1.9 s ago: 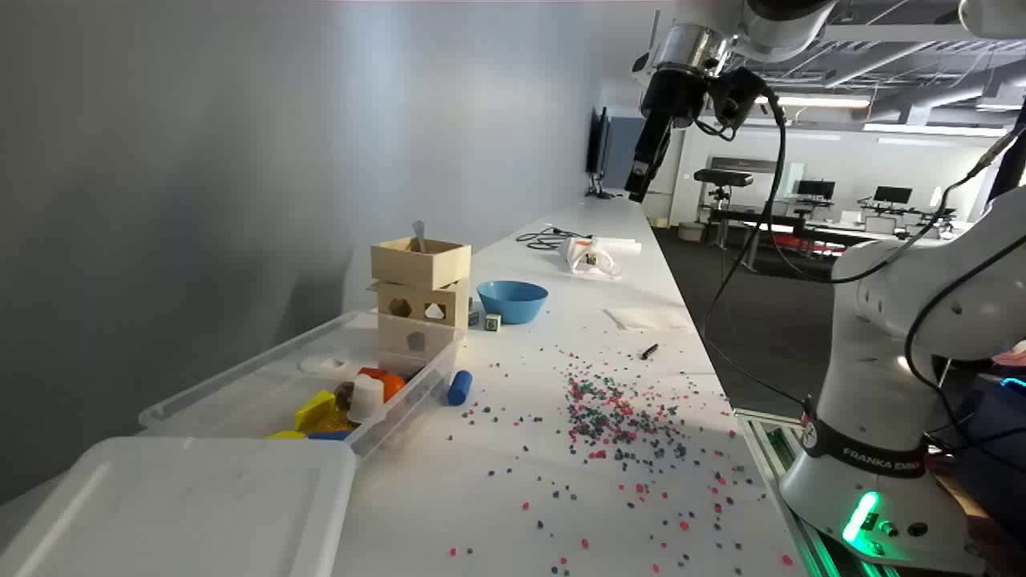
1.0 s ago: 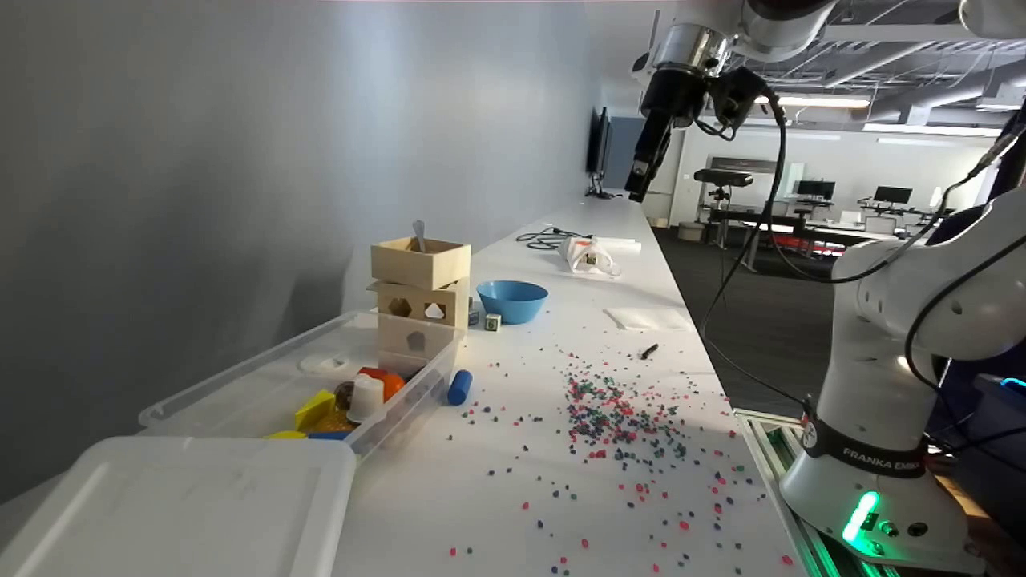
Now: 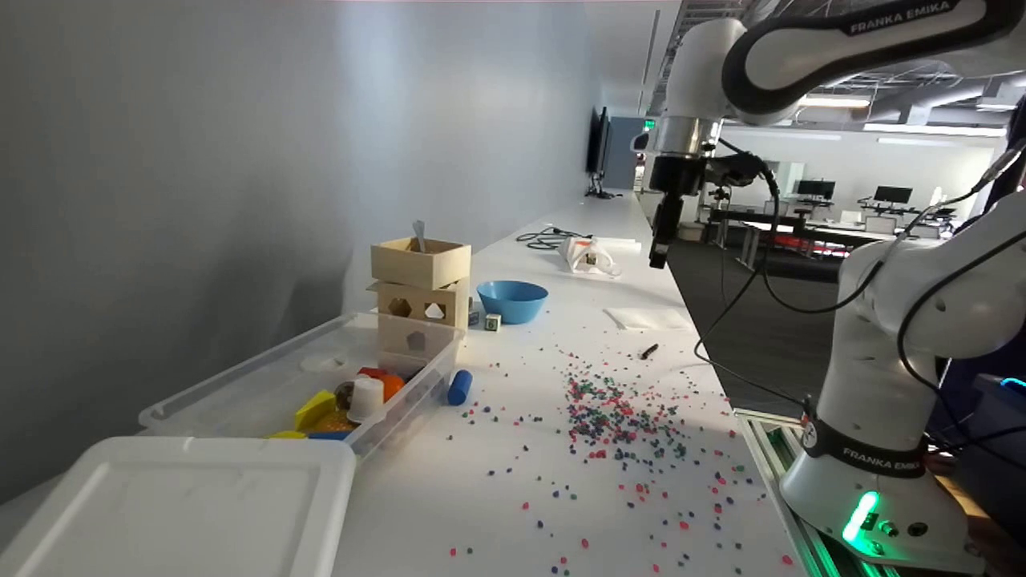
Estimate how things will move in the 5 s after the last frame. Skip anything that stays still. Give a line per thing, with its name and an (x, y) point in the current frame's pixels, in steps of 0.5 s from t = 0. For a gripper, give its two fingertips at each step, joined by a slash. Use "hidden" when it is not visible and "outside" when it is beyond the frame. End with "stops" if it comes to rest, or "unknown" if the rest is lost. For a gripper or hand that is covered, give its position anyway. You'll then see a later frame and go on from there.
gripper: (655, 259)/(655, 267) (692, 294)/(679, 299) (715, 288)/(693, 295) (714, 276)/(691, 285) (700, 271)/(689, 284) (696, 288)/(688, 297) (695, 284)/(699, 298) (685, 281)/(694, 296) (658, 286)/(677, 300) (666, 296)/(686, 311) (665, 296)/(685, 310)

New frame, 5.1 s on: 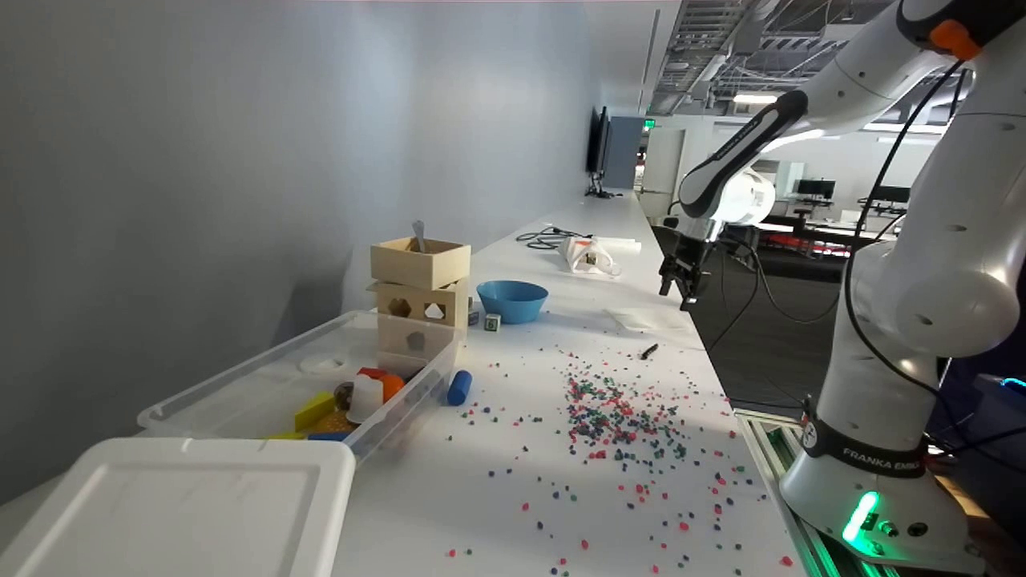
white paper napkin: (648, 319) (648, 319) (648, 319) (648, 319) (648, 319) (648, 319) (657, 318) (666, 316) stops
gripper: (664, 295)/(683, 310) (653, 302)/(670, 318) (643, 310)/(660, 327) (649, 316)/(661, 332) (639, 312)/(651, 328) (636, 318)/(649, 332) (645, 324)/(649, 329) stops

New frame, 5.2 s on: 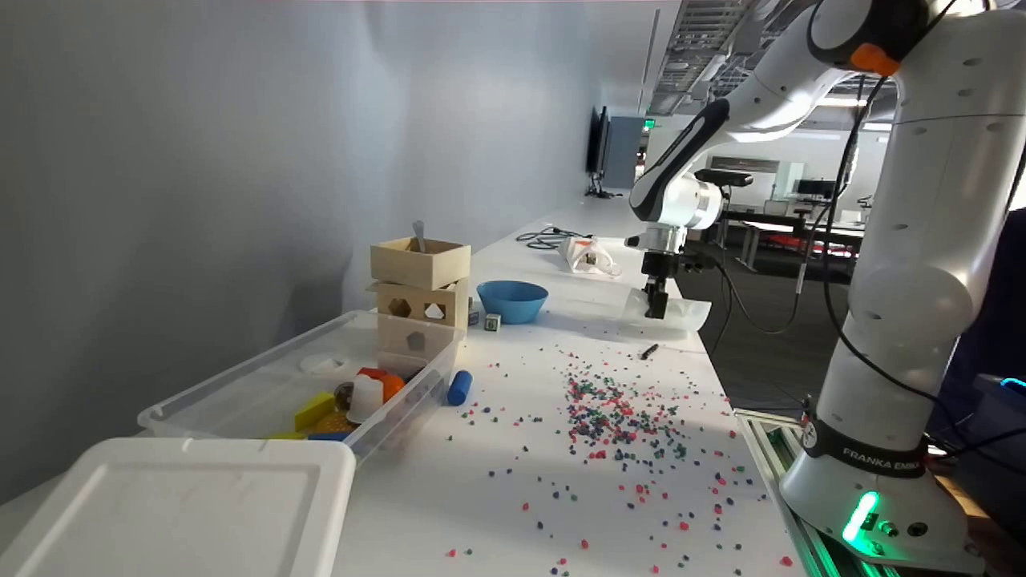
white paper napkin: (665, 311) (658, 316) (654, 322) (654, 322) (654, 322) (652, 321) (651, 317) (655, 314) (658, 318) (664, 324) (676, 331)
gripper: (648, 330)/(648, 330) (644, 318)/(647, 320) (657, 300)/(662, 304) (655, 301)/(658, 308) (651, 315)/(652, 324) (648, 319)/(648, 326) (648, 317)/(648, 320) (654, 310)/(654, 310) (658, 318)/(658, 318) (662, 321)/(662, 321) (680, 328)/(680, 329)

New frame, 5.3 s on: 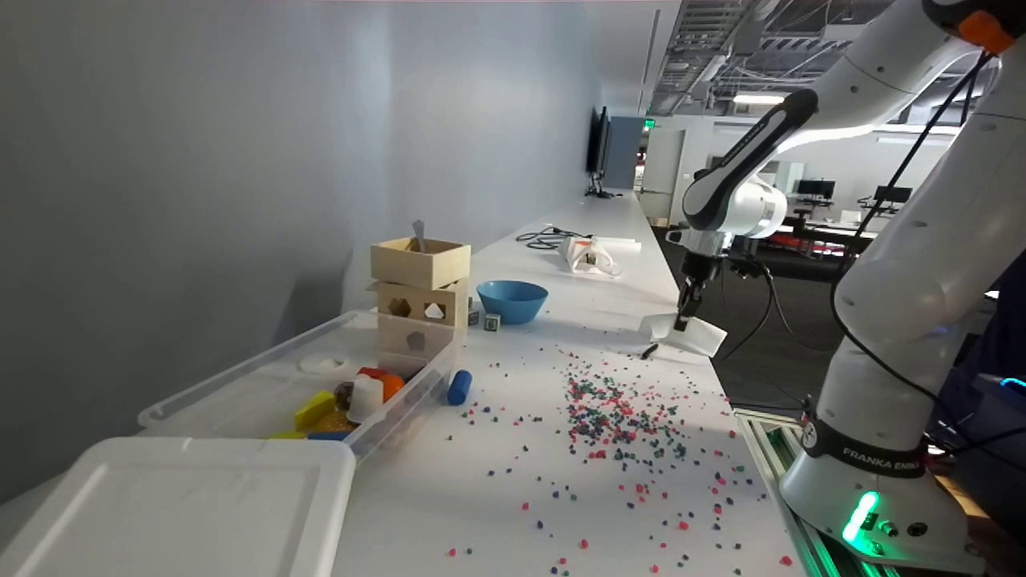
white paper napkin: (683, 335) (675, 330) (664, 334) (656, 337) (648, 339) (633, 343) (622, 336) (614, 324) (607, 311) (605, 327) (606, 344)
gripper: (680, 329)/(680, 329) (673, 324)/(673, 324) (659, 328)/(659, 328) (653, 330)/(653, 331) (647, 333)/(647, 333) (625, 337)/(625, 337) (620, 338)/(620, 338) (620, 323)/(620, 323) (605, 300)/(605, 300) (600, 324)/(600, 324) (606, 343)/(607, 343)

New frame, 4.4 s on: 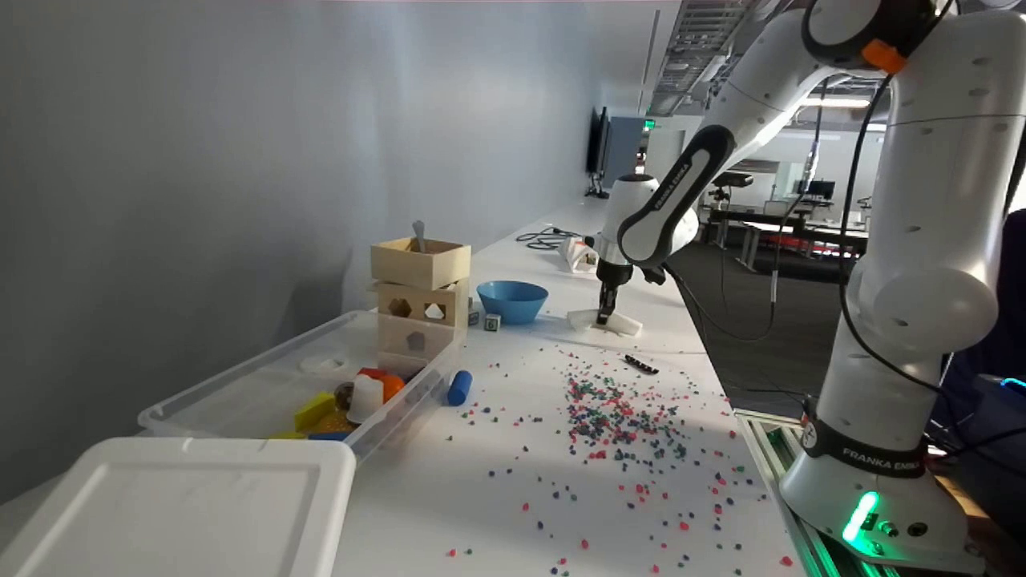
white paper napkin: (604, 324) (607, 340) (600, 361) (598, 374) (604, 349) (640, 310) (685, 308) (693, 315) (681, 311) (678, 312) (680, 320)
gripper: (601, 322)/(601, 322) (605, 338)/(605, 338) (597, 360)/(597, 360) (592, 379)/(592, 379) (602, 340)/(603, 341) (637, 305)/(637, 305) (681, 302)/(680, 303) (690, 311)/(690, 311) (677, 304)/(677, 305) (667, 298)/(667, 299) (678, 312)/(678, 312)

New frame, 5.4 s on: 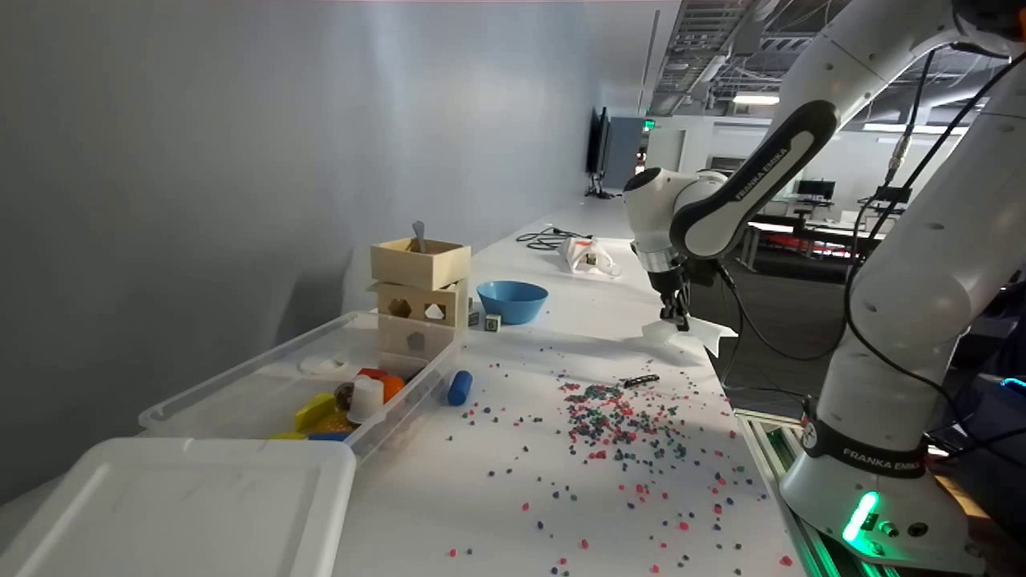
white paper napkin: (688, 333) (673, 347) (656, 345) (643, 341) (666, 334) (680, 334) (677, 335) (667, 336) (664, 351) (655, 360) (649, 367)
gripper: (683, 327)/(682, 327) (671, 345)/(671, 345) (637, 339)/(637, 340) (640, 337)/(640, 337) (664, 323)/(664, 323) (677, 328)/(676, 328) (673, 326)/(672, 327) (663, 324)/(662, 324) (660, 338)/(659, 339) (647, 358)/(647, 358) (632, 362)/(631, 363)

